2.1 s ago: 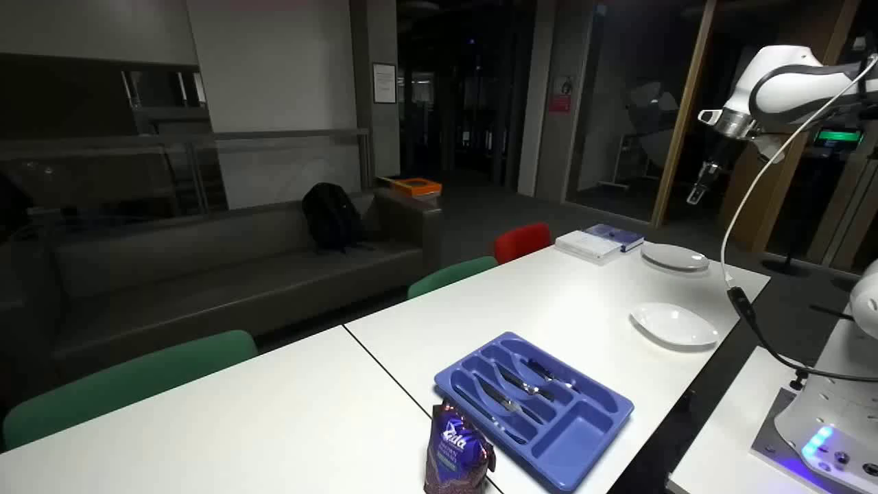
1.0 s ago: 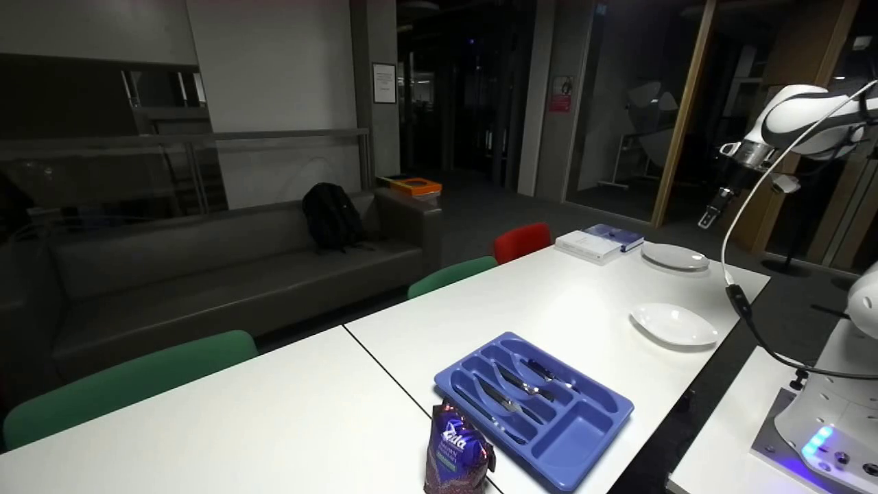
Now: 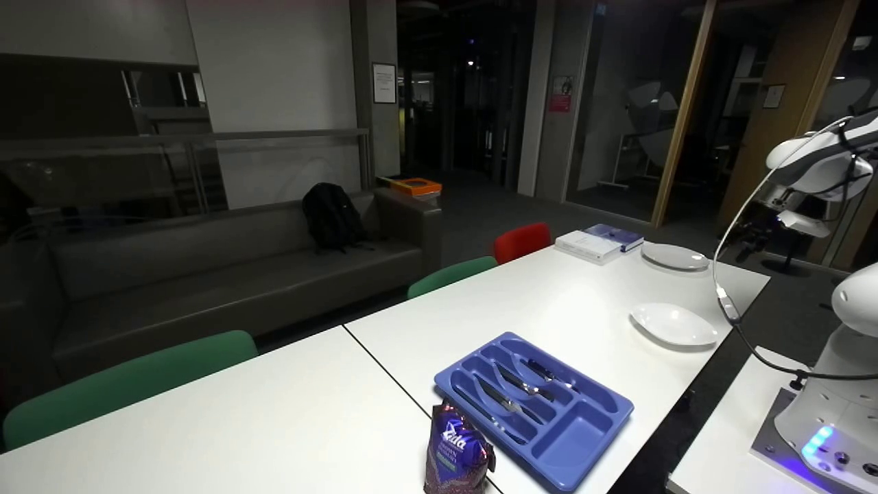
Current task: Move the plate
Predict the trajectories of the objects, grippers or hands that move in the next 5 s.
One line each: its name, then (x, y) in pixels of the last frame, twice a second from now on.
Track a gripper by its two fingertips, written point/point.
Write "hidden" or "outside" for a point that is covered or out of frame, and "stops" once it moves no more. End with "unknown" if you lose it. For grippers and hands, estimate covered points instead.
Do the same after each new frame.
gripper: (738, 262)/(716, 258) (739, 264)/(717, 260) (734, 265)/(710, 256) (732, 273)/(706, 262) (725, 281)/(700, 270) (718, 284)/(695, 273) (713, 290)/(689, 279) (707, 296)/(685, 288) stops

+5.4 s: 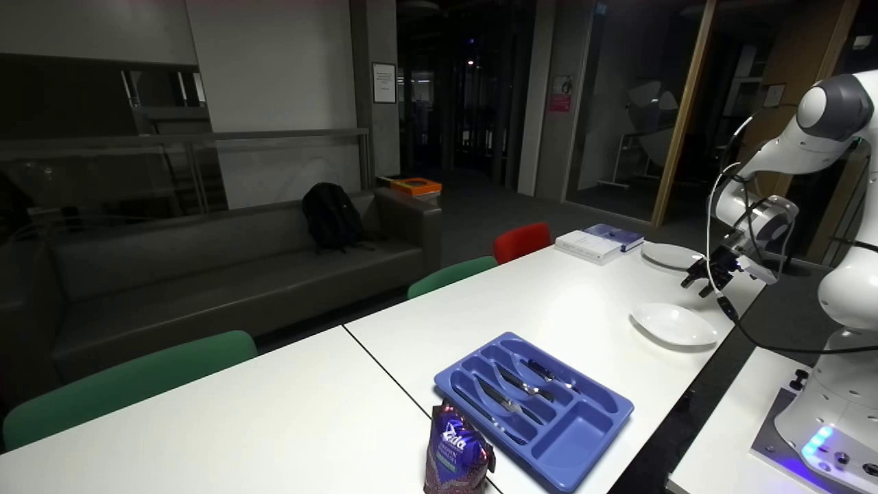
gripper: (702, 297)/(685, 289) (702, 297)/(685, 289) (702, 297)/(685, 289) (702, 299)/(685, 292) (693, 298)/(677, 292) (689, 301)/(676, 299) (685, 305)/(676, 306) (680, 308)/(675, 311) (675, 311)/(672, 314) (676, 316)/(677, 319) (678, 317)/(681, 321)

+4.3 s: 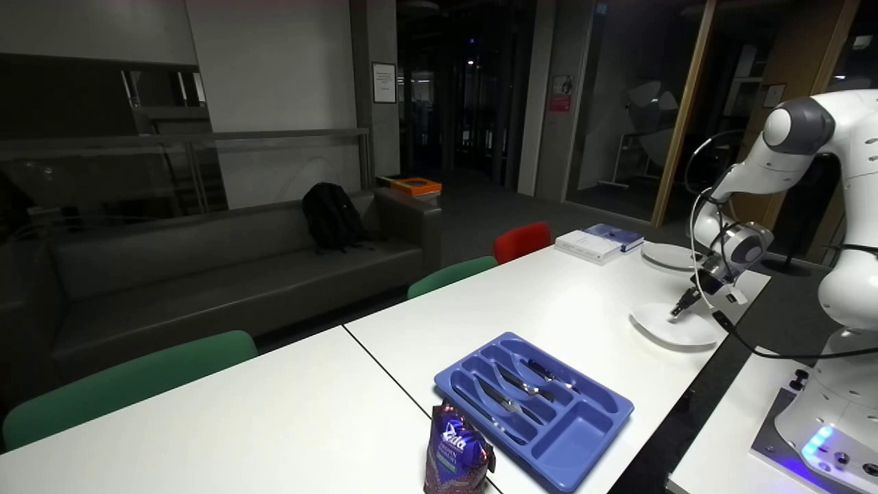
white plate: (674, 325) (674, 325) (672, 327) (677, 331) (685, 336) (689, 331) (681, 320) (660, 306) (648, 300) stops
gripper: (674, 313)/(673, 316) (678, 317)/(680, 321) (676, 319)/(680, 322) (675, 323)/(676, 324) (676, 325)/(677, 325) (682, 328)/(683, 327) (680, 319)/(679, 318) (667, 309)/(666, 307) stops

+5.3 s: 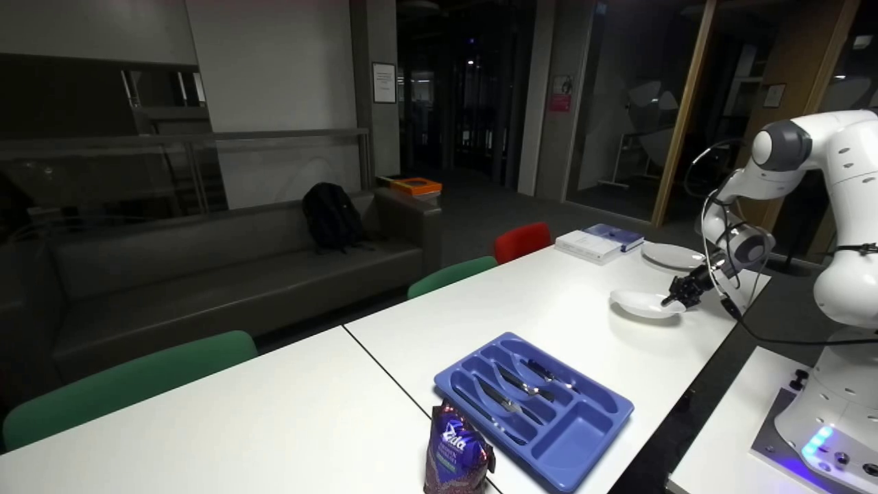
white plate: (648, 305) (646, 298) (635, 278) (617, 270) (606, 273) (608, 277) (606, 281) (598, 286) (587, 285) (579, 289) (580, 293)
gripper: (666, 309)/(664, 307) (666, 301)/(664, 299) (656, 282)/(654, 280) (637, 275)/(635, 273) (625, 273)/(623, 272) (624, 275)/(623, 274) (624, 280)/(622, 279) (616, 284)/(614, 283) (601, 279)/(600, 279) (592, 283)/(591, 283) (588, 285)/(587, 285)

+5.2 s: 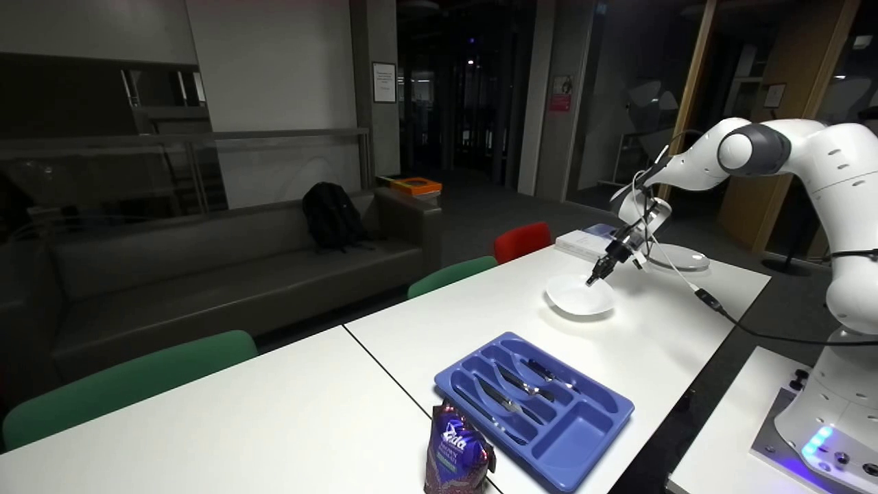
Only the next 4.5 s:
gripper: (589, 286)/(589, 286) (593, 291)/(592, 290) (593, 291)/(592, 290) (591, 293)/(590, 292) (590, 295)/(589, 294) (589, 296)/(589, 295) (588, 295)/(588, 294) (590, 293)/(588, 288) (611, 284)/(604, 280) (634, 278)/(622, 277)

